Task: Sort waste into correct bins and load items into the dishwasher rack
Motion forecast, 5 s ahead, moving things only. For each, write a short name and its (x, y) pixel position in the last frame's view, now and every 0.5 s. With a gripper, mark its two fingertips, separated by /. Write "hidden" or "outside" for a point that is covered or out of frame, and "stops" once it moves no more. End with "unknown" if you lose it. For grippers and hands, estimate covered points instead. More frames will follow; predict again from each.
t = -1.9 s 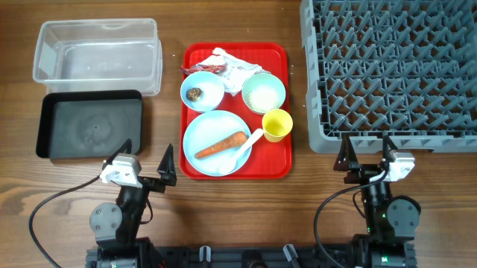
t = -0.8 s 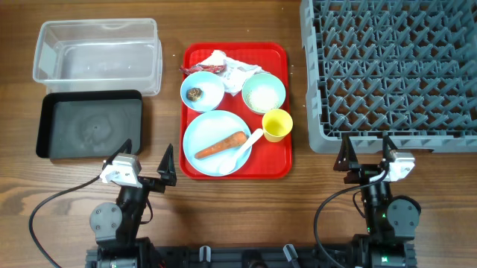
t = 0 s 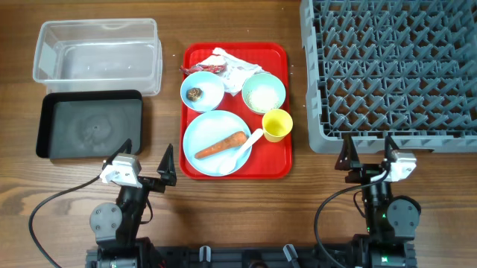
small blue bowl: (202, 92) (202, 92) (202, 92) (202, 92) (202, 92) (202, 92) (202, 92) (190, 96) (179, 100) (129, 115) (112, 115)
brown food scrap: (195, 94) (195, 94) (195, 94) (195, 94) hidden hidden hidden hidden hidden (124, 116) hidden
robot's left gripper: (132, 140)/(170, 145) (129, 136)/(168, 142) (116, 127)/(159, 133) (120, 90)/(162, 91) (182, 85)/(217, 88) (217, 94)/(240, 97) (225, 99)/(228, 99) (224, 96)/(224, 96) (201, 93)/(201, 93) (142, 100)/(142, 100) (107, 100)/(107, 100)
robot's right gripper: (348, 134)/(386, 136) (360, 128)/(401, 129) (358, 123)/(407, 116) (344, 71)/(389, 56) (332, 57)/(369, 51) (328, 62)/(362, 62) stops

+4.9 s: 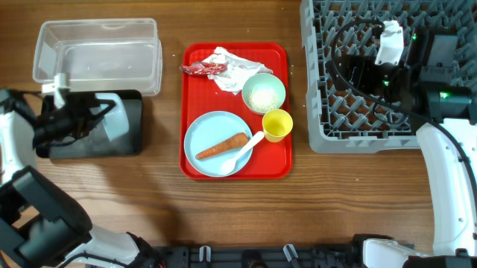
small blue bowl: (113, 116) (108, 109) (117, 102) (178, 93) hidden hidden hidden hidden hidden (203, 89) (203, 89)
robot's left gripper: (114, 103)/(114, 103) (94, 95)/(94, 95) (110, 87)/(110, 87) (219, 80)/(220, 80) (221, 93)/(229, 96) (215, 86)/(242, 96) (238, 74)/(265, 82) (225, 104)/(252, 105) (223, 99)/(252, 100) (256, 70)/(282, 77) (276, 94)/(295, 104)
robot's right gripper: (328, 65)/(361, 66) (328, 66)/(360, 67) (328, 66)/(360, 67) (328, 68)/(360, 69) (327, 68)/(360, 69) (327, 68)/(360, 70) (328, 68)/(361, 69) (328, 68)/(361, 70) (307, 58)/(336, 58) (354, 53)/(384, 66) (362, 62)/(392, 76)

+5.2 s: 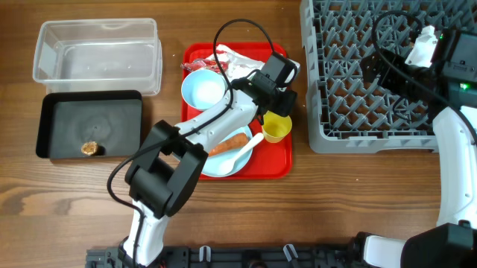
green bowl: hidden hidden hidden hidden (257, 93) (254, 90) (251, 96) (231, 103) (195, 103) (156, 102) (125, 109)
white rice: hidden hidden hidden hidden hidden hidden hidden (218, 111) (192, 107) (156, 103) (121, 110)
yellow cup: (277, 126) (274, 140) stops
robot's left gripper: (275, 92)/(292, 101) (267, 104)/(284, 112) (270, 103)/(278, 106) (273, 102)/(274, 102) (272, 101)/(272, 101) (277, 84)/(277, 84) (272, 92)/(272, 92) (255, 99)/(255, 99) (219, 93)/(219, 93) (168, 83)/(168, 82) (127, 88)/(127, 88)

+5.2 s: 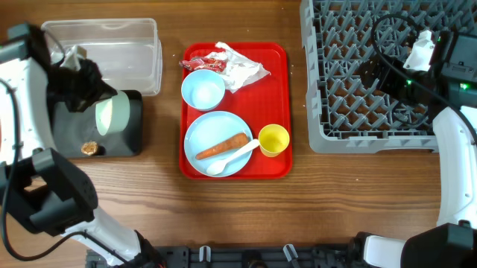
green bowl: (113, 112) (101, 115) (90, 108) (86, 101) (87, 102) (100, 97) (158, 71) (216, 45) hidden hidden hidden
white rice: (105, 115) (93, 125) (87, 134) (83, 133) stops
robot's left gripper: (118, 93)/(118, 93) (93, 101)/(93, 101) (74, 97)/(74, 97) (71, 94)/(70, 94) (70, 93)/(70, 93) (70, 94)/(70, 94) (90, 82)/(90, 82) (222, 45)/(222, 45) (273, 77)/(273, 77) (272, 100)/(272, 100) (263, 98)/(282, 116)

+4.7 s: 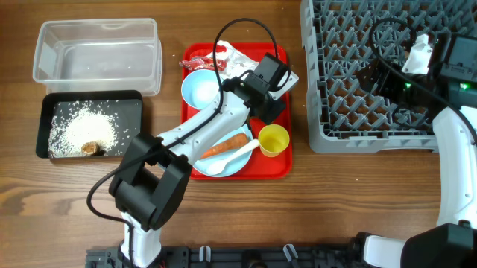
crumpled white napkin: (236, 67) (236, 68) (236, 69) (236, 69) (236, 70) (235, 53) (233, 28) (185, 10) (129, 42) (99, 57) (94, 55)
robot's left gripper: (271, 103)/(271, 103) (260, 93)/(286, 115) (226, 27)/(258, 44) (214, 53)/(241, 71) (217, 70)/(236, 83) (230, 76)/(231, 76) (231, 44)/(231, 44) (169, 18)/(169, 18) (100, 36)/(111, 35) (85, 40)/(122, 36) (120, 36)/(161, 38)

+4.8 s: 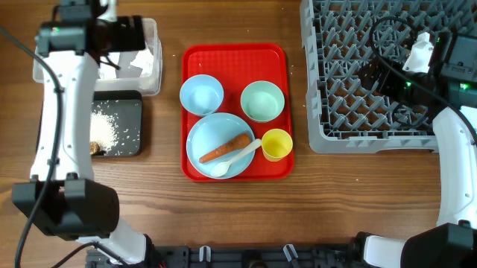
yellow cup: (277, 144) (277, 144) (277, 144) (277, 144) (277, 144) (277, 144) (273, 142) (262, 114) (250, 79) (244, 63) (241, 63)
robot's left gripper: (103, 35)/(145, 34) (102, 31)/(143, 30) (168, 56)/(204, 61) (215, 87)/(248, 99) (243, 115)/(271, 131) (250, 120)/(272, 132) (260, 133)/(264, 136) (266, 131)/(266, 131) (234, 70)/(234, 70) (234, 61)/(234, 61) (234, 59)/(234, 59)
robot's right gripper: (360, 72)/(391, 85) (360, 72)/(391, 86) (360, 72)/(391, 86) (359, 71)/(390, 85) (358, 72)/(390, 85) (358, 72)/(390, 85) (358, 72)/(390, 85) (356, 71)/(387, 84) (334, 58)/(356, 61) (262, 69)/(271, 50) (242, 78)/(249, 62)

